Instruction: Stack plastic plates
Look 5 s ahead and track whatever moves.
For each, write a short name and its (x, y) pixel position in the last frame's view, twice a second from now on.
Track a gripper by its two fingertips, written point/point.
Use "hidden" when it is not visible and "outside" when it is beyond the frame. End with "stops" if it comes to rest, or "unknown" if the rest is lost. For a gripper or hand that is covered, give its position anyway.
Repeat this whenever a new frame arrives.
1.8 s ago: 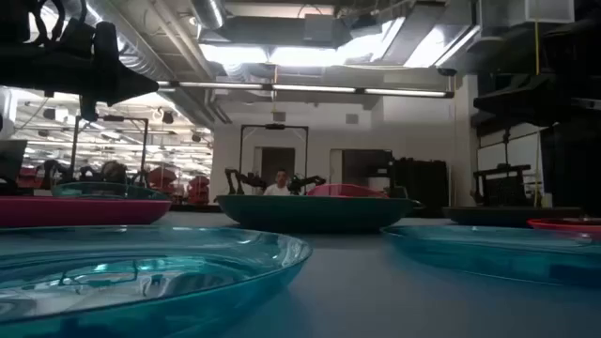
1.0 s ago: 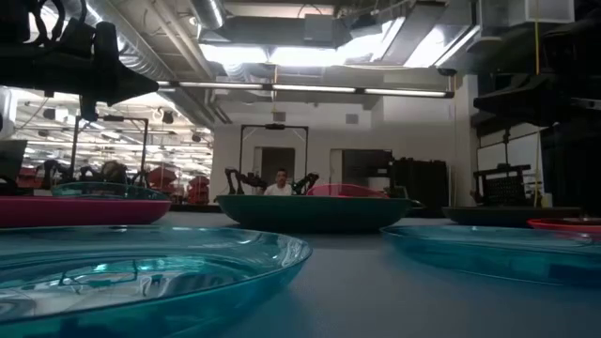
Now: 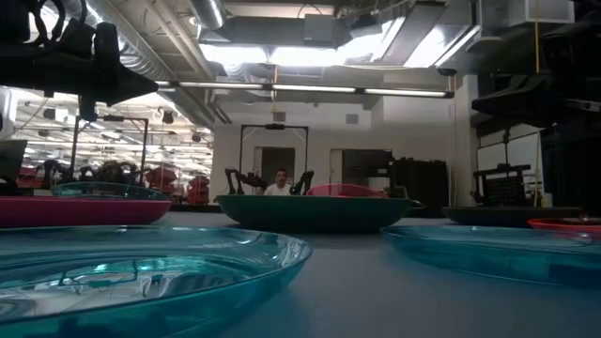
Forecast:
opaque pink plate: (77, 210) (77, 210) (77, 210) (77, 210) (77, 210) (77, 210) (77, 210) (77, 208) (82, 209) (88, 212) (126, 174)
robot's left gripper: (159, 88)/(159, 88) (161, 86)/(162, 84) (165, 81)/(166, 64) (177, 50)/(178, 32) (195, 62)/(198, 48) (203, 116)/(196, 106) (188, 176)/(175, 176) (167, 206)/(154, 208) (158, 217)/(149, 217) (151, 216)/(149, 215) (156, 195)/(154, 195)

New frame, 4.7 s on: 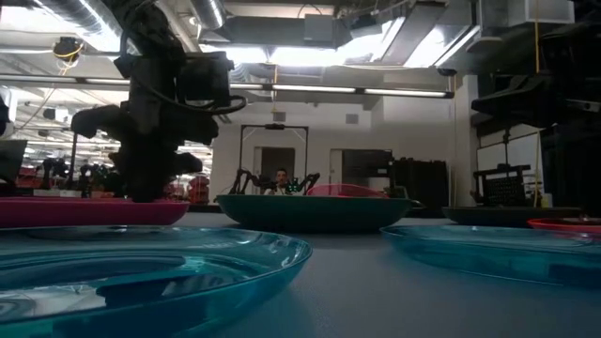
opaque pink plate: (90, 212) (149, 149) (209, 85) (263, 108) (316, 152) (308, 192) (308, 194) hidden hidden hidden hidden
robot's left gripper: (148, 214)/(146, 213) (175, 174)/(174, 174) (233, 115)/(233, 115) (278, 116)/(278, 116) (278, 155)/(278, 155) (270, 191)/(271, 191) (270, 192)/(271, 192) (269, 193)/(273, 191) (279, 188)/(284, 186) stops
robot's right gripper: (475, 106)/(475, 106) (475, 107)/(475, 106) (475, 107)/(475, 106) (475, 107)/(475, 107) (475, 107)/(475, 107) (475, 107)/(475, 107) (473, 109)/(473, 108) (472, 109)/(472, 109) (463, 109)/(460, 108) (464, 62)/(461, 62) (471, 73)/(467, 72)

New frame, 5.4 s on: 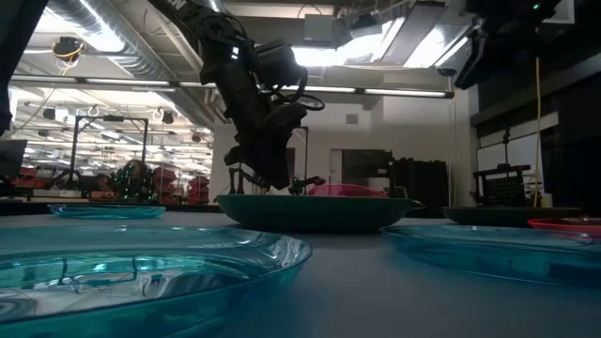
dark brown plate: (512, 216) (512, 216) (512, 216) (512, 216) (512, 216) (509, 215) (502, 211) (495, 205) (470, 185) (438, 153) (359, 130)
robot's left gripper: (282, 188)/(286, 186) (282, 188)/(286, 186) (282, 188)/(287, 186) (284, 188)/(288, 186) (288, 186)/(292, 184) (290, 185)/(294, 183) (290, 185)/(294, 183) (289, 184)/(293, 183) (283, 159)/(286, 159) (255, 134)/(257, 134) (239, 133)/(241, 133)
robot's right gripper: (458, 90)/(454, 88) (458, 146)/(454, 145) (472, 182)/(464, 181) (467, 201)/(458, 200) (462, 210)/(454, 208) (463, 217)/(455, 216) (459, 216)/(459, 216) (460, 198)/(460, 198) (436, 167)/(435, 167) (402, 143)/(402, 143) (348, 124)/(348, 124)

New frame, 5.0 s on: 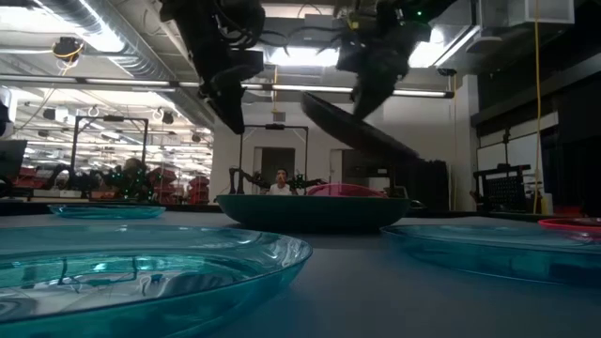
dark brown plate: (359, 130) (315, 145) (316, 153) (317, 162) (317, 171) (316, 178) (316, 193) stops
robot's left gripper: (239, 133)/(241, 133) (228, 138)/(230, 139) stops
robot's right gripper: (348, 124)/(348, 124) (319, 144)/(319, 144) (319, 157)/(319, 157) (319, 157)/(319, 157) (320, 161)/(320, 161) (320, 175)/(320, 175) (320, 174)/(320, 175) (321, 170)/(321, 172) (349, 157)/(346, 158) (385, 145)/(380, 146) (388, 161)/(383, 158)

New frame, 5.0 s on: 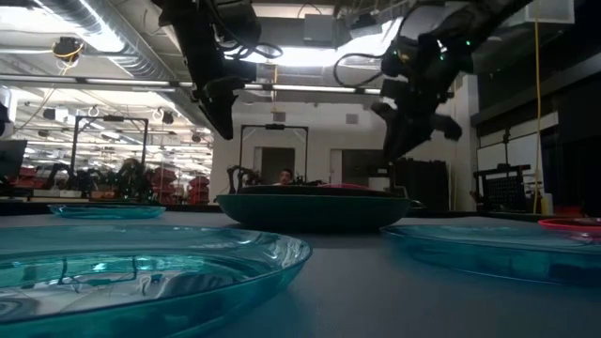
translucent pink plate: (346, 194) (346, 194) (346, 194) (346, 194) (346, 194) (346, 194) (346, 194) (346, 194) (342, 194) (330, 186) (309, 168)
robot's right gripper: (388, 161)/(383, 158) (399, 183)/(393, 180) (397, 192)/(391, 189) (391, 189)/(385, 186) (386, 197)/(380, 193) (381, 201)/(376, 197) (382, 202)/(377, 198) (378, 199)/(373, 195) (380, 215)/(377, 212) (379, 214)/(379, 214) (353, 184)/(353, 184)

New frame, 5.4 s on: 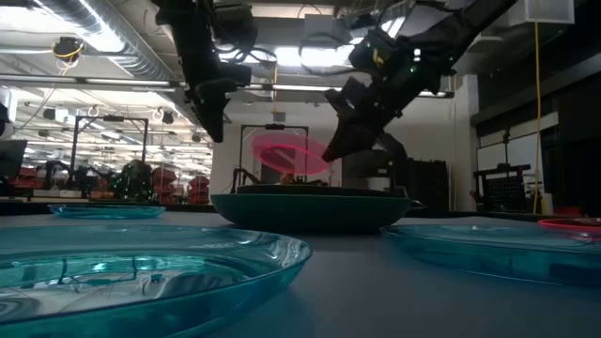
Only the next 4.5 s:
translucent pink plate: (292, 154) (295, 163) (299, 172) (304, 180) (309, 188) (310, 190) hidden hidden hidden hidden
robot's left gripper: (218, 142)/(219, 142) (207, 144)/(208, 144) (207, 144)/(209, 144) (207, 144)/(209, 144) (207, 144)/(209, 144) (207, 144)/(209, 144) (207, 145)/(208, 146) (202, 149)/(203, 149) (184, 154)/(183, 153) (142, 176)/(140, 175)
robot's right gripper: (325, 157)/(325, 157) (339, 171)/(339, 171) (355, 178)/(355, 178) (359, 187)/(359, 187) (363, 189)/(356, 186) (364, 190)/(357, 186) (374, 193)/(367, 189) (376, 168)/(369, 165) (374, 145)/(368, 142) (371, 143)/(365, 141)

